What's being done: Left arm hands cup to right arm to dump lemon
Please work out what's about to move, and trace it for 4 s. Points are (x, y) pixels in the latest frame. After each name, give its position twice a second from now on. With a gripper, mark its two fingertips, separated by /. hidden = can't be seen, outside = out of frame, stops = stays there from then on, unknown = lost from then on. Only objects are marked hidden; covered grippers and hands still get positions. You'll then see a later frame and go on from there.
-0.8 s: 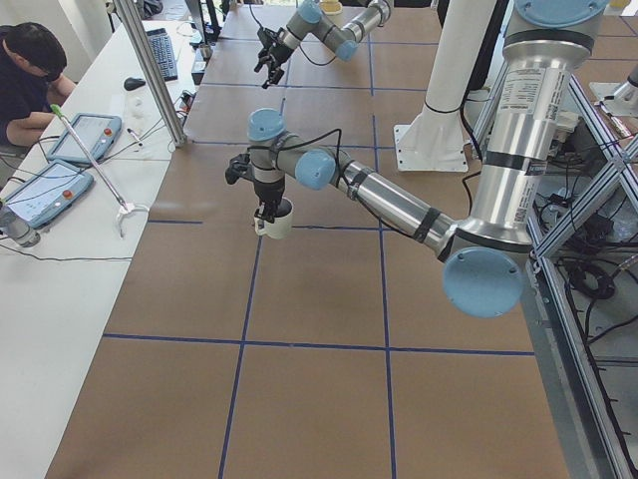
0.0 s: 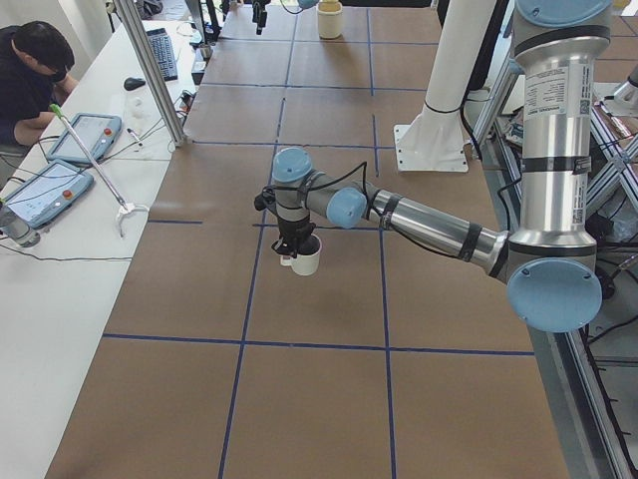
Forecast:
white cup with handle: (304, 255) (297, 269) (303, 265) (305, 263) (305, 263) (305, 263) hidden hidden hidden
robot's left gripper: (294, 257)/(295, 256) (288, 273)/(289, 272) (294, 267)/(295, 266) (283, 272)/(298, 256) (268, 300)/(283, 272) (280, 328)/(291, 295) (288, 342)/(298, 306) (302, 351)/(309, 313) (310, 356)/(316, 319)
robot's right gripper: (260, 35)/(256, 24) (269, 21)/(266, 12) (272, 17)/(269, 8) (275, 17)/(272, 9) (282, 14)/(279, 6) (299, 6)/outside (314, 4)/outside stops

